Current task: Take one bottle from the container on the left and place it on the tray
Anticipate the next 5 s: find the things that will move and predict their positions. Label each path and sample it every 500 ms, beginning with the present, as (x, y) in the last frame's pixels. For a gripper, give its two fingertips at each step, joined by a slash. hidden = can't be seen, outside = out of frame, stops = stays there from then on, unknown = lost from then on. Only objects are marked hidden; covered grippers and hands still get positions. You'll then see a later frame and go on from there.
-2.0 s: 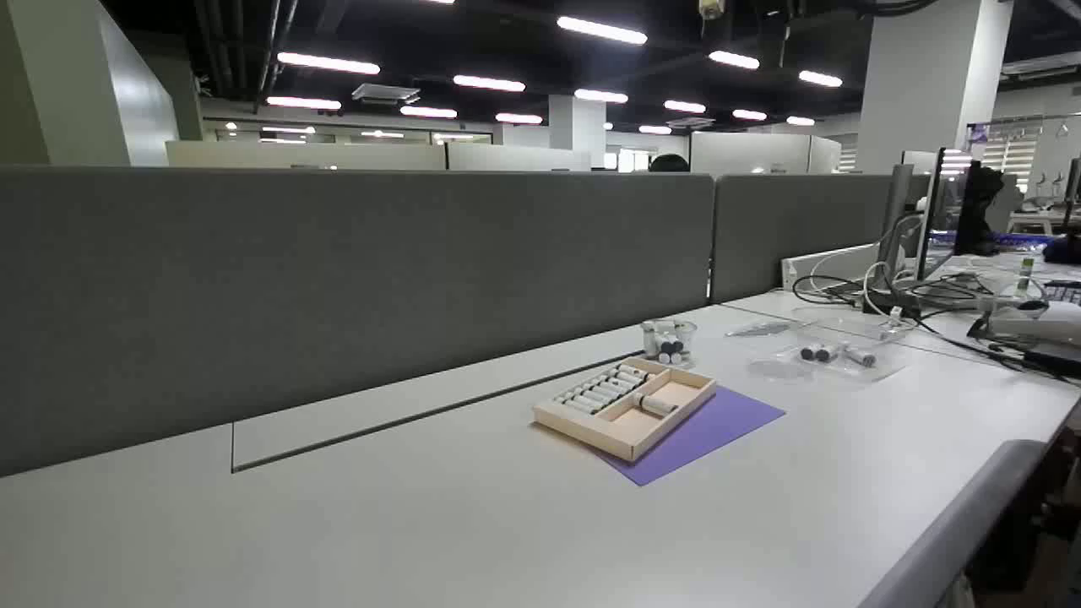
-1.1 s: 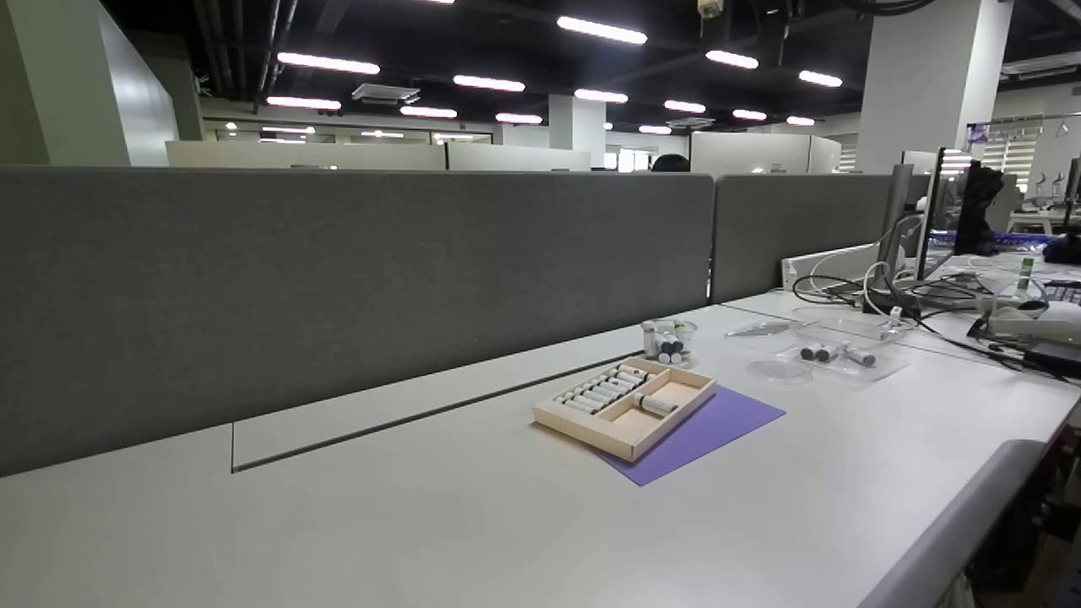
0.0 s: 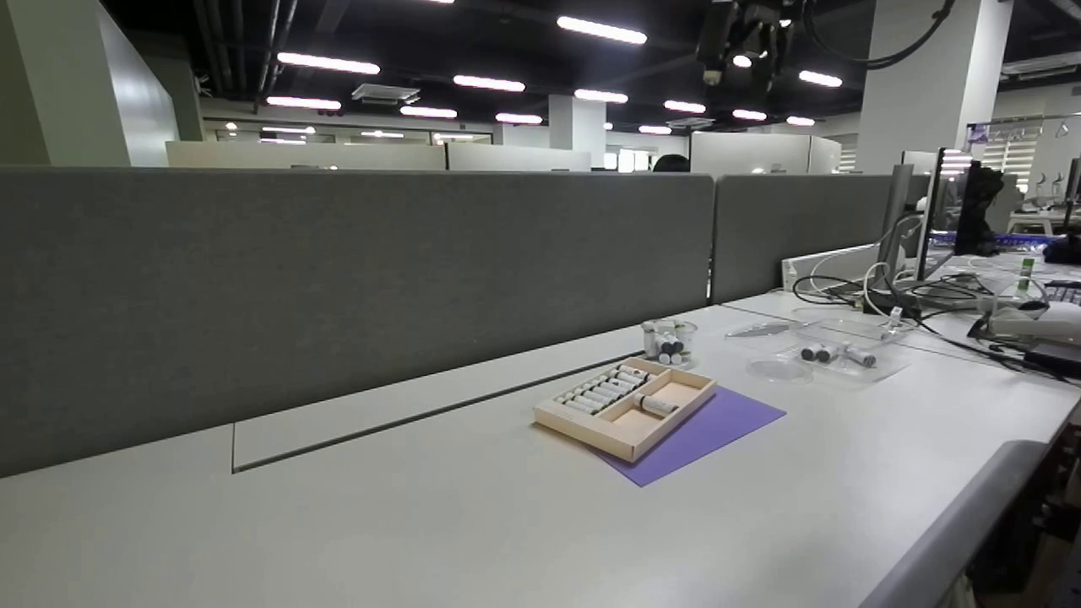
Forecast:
gripper: (749, 111)/(713, 107) (785, 119)/(749, 121) (782, 118)/(745, 121) (782, 118)/(745, 121) (760, 147)/(726, 148) (712, 216)/(684, 216) (694, 255)/(666, 258) (697, 258)/(668, 262) (696, 261)/(668, 265) (682, 289)/(653, 287) (677, 312)/(648, 309)

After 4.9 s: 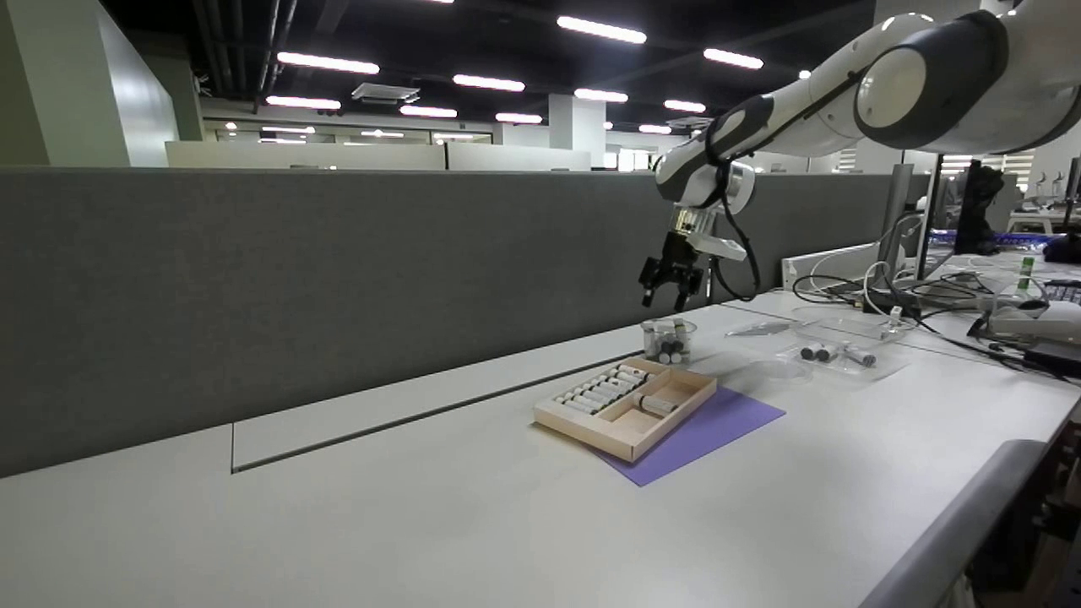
gripper: (676, 310)/(648, 307) (677, 318)/(648, 314) (688, 323)/(656, 316) (693, 327)/(660, 319) (695, 336)/(662, 327) (691, 340)/(666, 334) (685, 341)/(676, 338) (683, 340)/(683, 340) (691, 339)/(673, 334) (692, 330)/(661, 323) (685, 327)/(664, 325)

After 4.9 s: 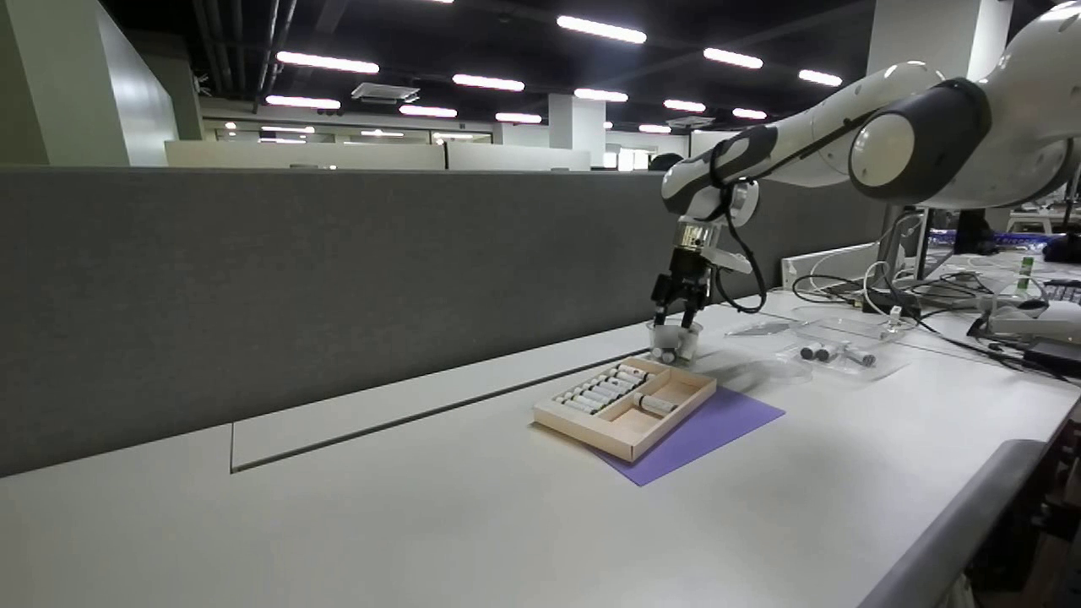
gripper: (685, 327)/(661, 325) (693, 322)/(683, 319) (703, 313)/(698, 318) (704, 314)/(699, 319) (695, 316)/(692, 325) (692, 316)/(692, 327) (691, 320)/(692, 331) (686, 319)/(687, 330) (674, 320)/(675, 332) (681, 322)/(682, 334) (694, 331)/(694, 339)

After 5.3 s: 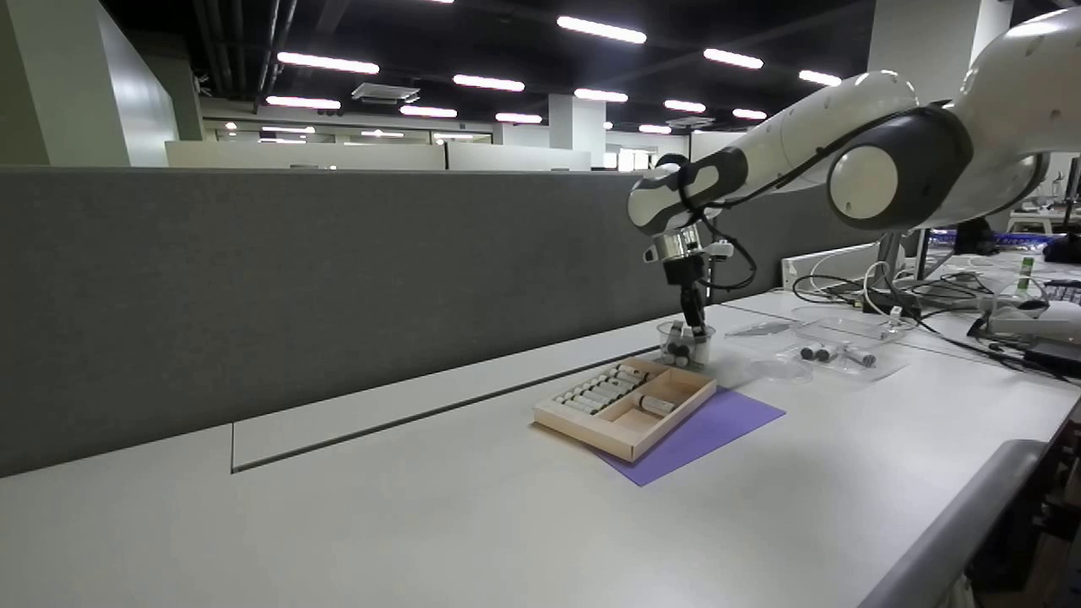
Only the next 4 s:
small white bottle: (699, 343) (709, 344) (696, 314) (678, 308) (669, 329) (676, 353) (685, 367) (687, 374) (677, 385)
gripper: (702, 339)/(701, 342) (714, 340)/(712, 341) (699, 305)/(697, 307) (680, 296)/(678, 297) (669, 322)/(668, 323) (678, 349)/(677, 348) (687, 361)/(686, 360) (692, 368)/(690, 366) (673, 357)/(669, 357)

